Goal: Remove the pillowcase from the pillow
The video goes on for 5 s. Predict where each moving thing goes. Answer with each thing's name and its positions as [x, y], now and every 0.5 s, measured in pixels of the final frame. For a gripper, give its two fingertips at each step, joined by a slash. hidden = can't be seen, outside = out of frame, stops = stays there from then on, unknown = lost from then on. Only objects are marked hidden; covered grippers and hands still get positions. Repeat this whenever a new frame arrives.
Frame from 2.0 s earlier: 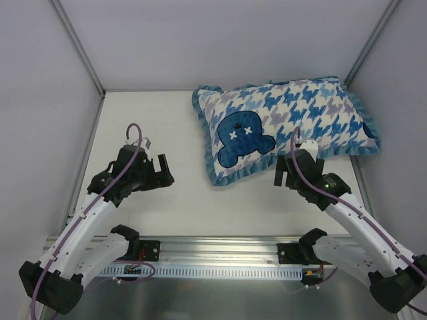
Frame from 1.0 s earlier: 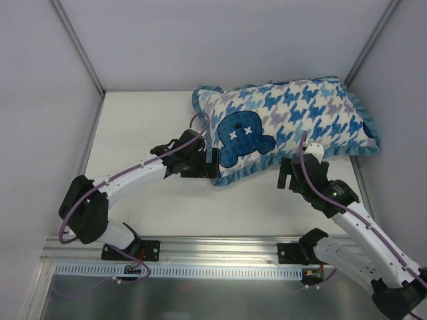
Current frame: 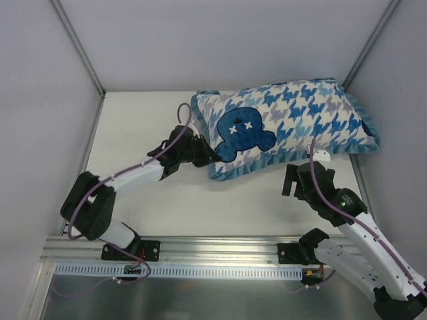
blue-ruffled patterned pillowcase: [280, 125] [234, 139] [226, 145] [226, 149] [219, 171] [212, 189] [214, 162] [215, 171] stops
robot's left gripper: [220, 158]/[220, 158] [152, 163]/[152, 162] [152, 170]/[152, 169] [154, 169]/[154, 169] [129, 134]/[130, 133] [131, 135]/[131, 135] [140, 130]/[161, 121] [198, 146]/[220, 148] [228, 149]/[249, 154] [254, 155]/[276, 164] [245, 161]/[246, 161]
robot's right gripper: [287, 184]/[313, 187] [300, 160]/[324, 170] [299, 161]/[312, 178] [308, 158]/[308, 158] [335, 132]/[336, 132] [314, 143]/[320, 149] [299, 145]/[319, 158] [276, 157]/[296, 163] [300, 165]/[303, 167] [297, 171]/[297, 171] [297, 173]/[297, 173]

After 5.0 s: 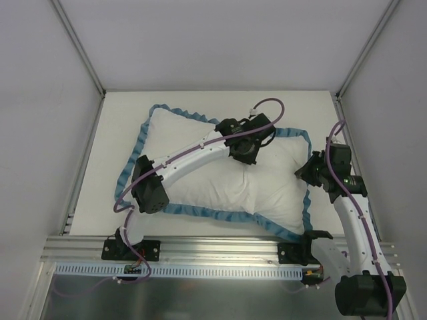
blue-ruffled patterned pillowcase: [215, 171] [198, 169] [188, 169] [187, 169] [186, 167] [187, 172] [187, 173] [187, 172] [190, 175] stops
robot's left gripper: [244, 161]/[245, 161] [185, 146]/[185, 146] [184, 144]/[211, 149] [223, 152]/[248, 160] [235, 166]/[236, 166] [234, 174]/[235, 174] [229, 174]/[230, 174] [209, 176]/[210, 176] [198, 161]/[198, 161] [230, 155]/[233, 155] [251, 158]/[274, 170]
robot's right gripper: [297, 173]/[297, 173] [276, 177]/[276, 177] [265, 180]/[265, 180] [267, 178]/[267, 178] [268, 178]/[276, 181] [257, 162]/[275, 165] [275, 160]/[275, 160] [267, 161]/[267, 161] [268, 168]/[274, 170] [286, 164]/[305, 171] [295, 182]/[314, 192]

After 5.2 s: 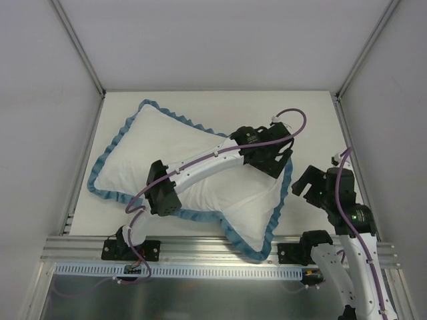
blue-ruffled patterned pillowcase: [193, 176] [186, 170] [180, 167] [176, 167] [175, 167] [173, 164] [170, 163] [167, 164] [167, 165] [169, 166] [171, 167]
white pillow: [194, 175] [188, 169] [181, 165] [178, 165] [176, 164] [173, 159] [169, 156] [165, 154] [168, 159] [170, 161] [172, 163]
robot's left gripper: [251, 161]/[274, 174] [252, 164]/[253, 164] [235, 144]/[236, 144] [234, 151]/[235, 151] [231, 151]/[232, 151] [223, 139]/[224, 139] [218, 135]/[219, 135] [208, 126]/[208, 125] [216, 133]/[217, 133] [231, 131]/[251, 130] [185, 153]/[209, 153]
robot's right gripper: [294, 185]/[313, 195] [277, 190]/[296, 199] [251, 161]/[270, 167] [231, 160]/[248, 165] [238, 172]/[238, 172] [250, 189]/[250, 189] [252, 193]/[252, 193] [248, 209]/[248, 209] [249, 173]/[269, 177] [258, 170]/[278, 174] [233, 177]/[251, 179]

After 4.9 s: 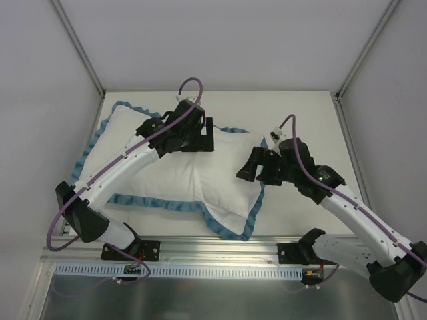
blue-ruffled patterned pillowcase: [170, 166] [175, 164] [178, 163] [175, 172] [184, 171] [190, 170] [190, 167] [182, 163] [187, 162] [186, 162] [171, 181]
white pillow: [171, 162] [192, 151] [214, 142] [212, 163] [216, 160] [220, 155] [227, 156] [229, 167] [229, 172] [227, 173] [215, 185]
robot's left gripper: [188, 147]/[212, 147] [190, 157]/[190, 157] [164, 127]/[164, 127] [183, 146]/[207, 146] [207, 178]/[233, 179] [223, 189]/[232, 190] [200, 191]/[200, 191] [172, 189]/[193, 183] [185, 142]/[211, 139] [221, 140]/[226, 140] [198, 167]/[202, 167]
robot's right gripper: [238, 175]/[256, 177] [231, 169]/[231, 169] [277, 129]/[277, 129] [283, 157]/[283, 157] [279, 151]/[279, 151] [282, 149]/[282, 149] [298, 138]/[298, 138] [288, 185]/[288, 185] [287, 181]/[304, 192] [284, 152]/[305, 162] [255, 163]/[255, 163]

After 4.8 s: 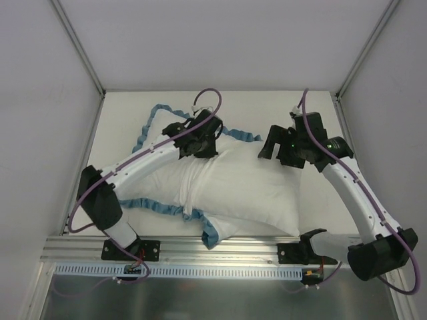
blue-ruffled patterned pillowcase: [179, 170] [164, 191] [160, 196] [160, 190] [171, 176] [184, 169] [189, 167] [189, 168] [190, 165] [194, 161] [197, 170]
white pillow: [222, 180] [208, 189] [205, 191] [204, 189] [221, 174] [234, 166] [237, 165] [237, 166] [235, 163] [250, 161] [257, 175]
robot's left gripper: [212, 156]/[212, 156] [193, 154]/[219, 152] [209, 156]/[214, 156] [179, 147]/[179, 146] [173, 140]/[174, 139] [169, 131]/[191, 126] [195, 182]/[220, 189] [212, 195]/[219, 197] [210, 194]/[210, 194] [194, 163]/[194, 162] [179, 181]/[184, 179]
robot's right gripper: [260, 156]/[281, 162] [252, 162]/[252, 162] [259, 165]/[259, 165] [278, 172]/[278, 172] [291, 161]/[291, 161] [285, 155]/[311, 158] [256, 190]/[279, 178] [249, 192]/[271, 180] [253, 186]/[259, 184] [273, 138]/[273, 138] [280, 190]/[280, 190]

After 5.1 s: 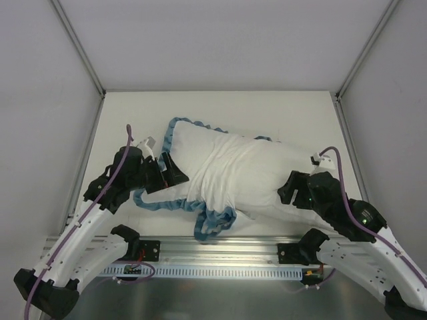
blue-ruffled patterned pillowcase: [197, 173] [197, 173] [197, 173] [197, 177] [197, 177] [212, 139] [208, 145] [201, 158] [202, 165] [203, 162] [203, 154]
white pillow: [257, 180] [257, 180] [257, 180] [257, 180] [256, 175] [280, 144] [278, 152] [271, 166] [268, 172] [271, 169] [280, 166]
robot's left gripper: [170, 183]/[188, 177] [166, 144]/[187, 137] [164, 118]/[182, 106] [175, 136]/[179, 133] [175, 127]/[176, 127] [137, 114]/[137, 114] [124, 110]/[124, 110] [127, 117]/[127, 116] [155, 155]/[178, 151] [171, 199]/[185, 200] [137, 165]/[137, 165]
robot's right gripper: [280, 190]/[298, 192] [278, 158]/[306, 160] [279, 151]/[306, 154] [277, 157]/[303, 159] [283, 154]/[283, 154] [324, 147]/[324, 147] [321, 156]/[321, 156] [310, 168]/[310, 168] [312, 163]/[312, 163] [311, 159]/[311, 159] [330, 148]/[330, 148]

